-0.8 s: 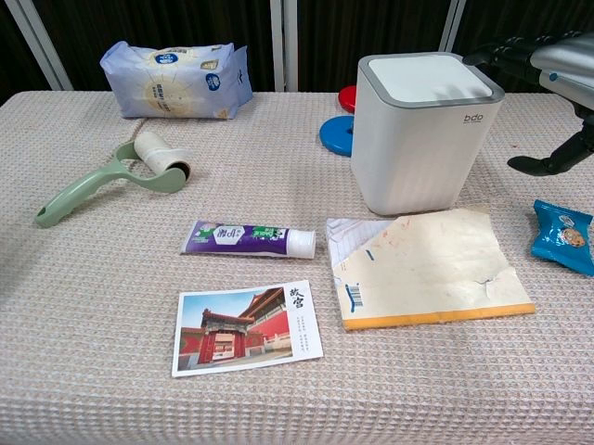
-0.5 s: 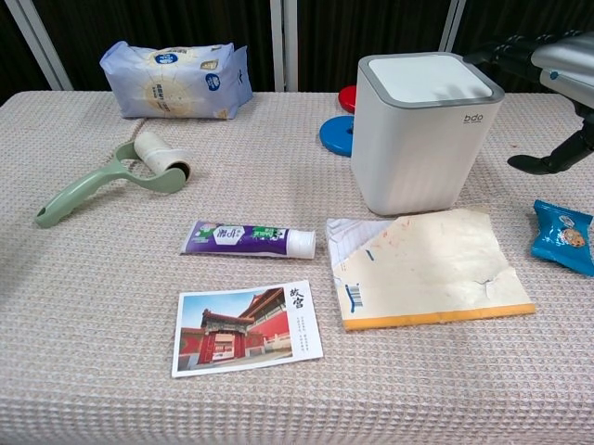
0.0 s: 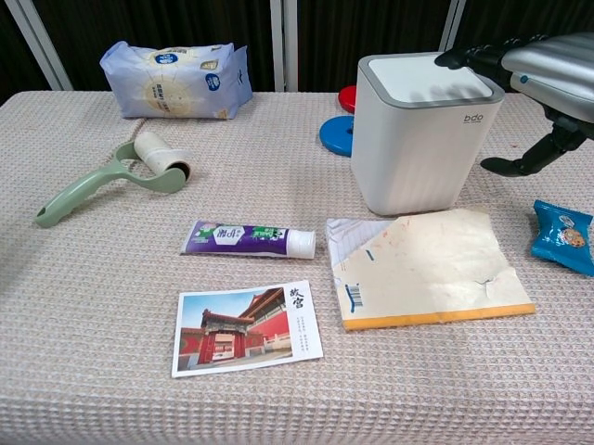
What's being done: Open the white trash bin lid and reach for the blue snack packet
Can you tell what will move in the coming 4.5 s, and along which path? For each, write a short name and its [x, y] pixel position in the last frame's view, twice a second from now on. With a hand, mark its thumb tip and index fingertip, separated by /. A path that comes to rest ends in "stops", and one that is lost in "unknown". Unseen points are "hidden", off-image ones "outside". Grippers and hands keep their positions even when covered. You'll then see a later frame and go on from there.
white trash bin lid: [430, 78] [432, 79] [426, 62] [415, 35] stops
blue snack packet: [563, 237] [563, 237] [563, 237] [563, 237] [563, 237] [560, 236] [554, 238] [564, 217] [573, 68] [486, 40]
five-fingered robot hand: [482, 164]/[436, 62] [480, 165]/[447, 81] [502, 143]/[510, 62] [566, 161]/[578, 72] [591, 251]/[549, 165] [582, 273]/[534, 195] [567, 265]/[531, 221] [571, 232]/[556, 203] [577, 90]/[582, 49] [496, 62]/[478, 4]

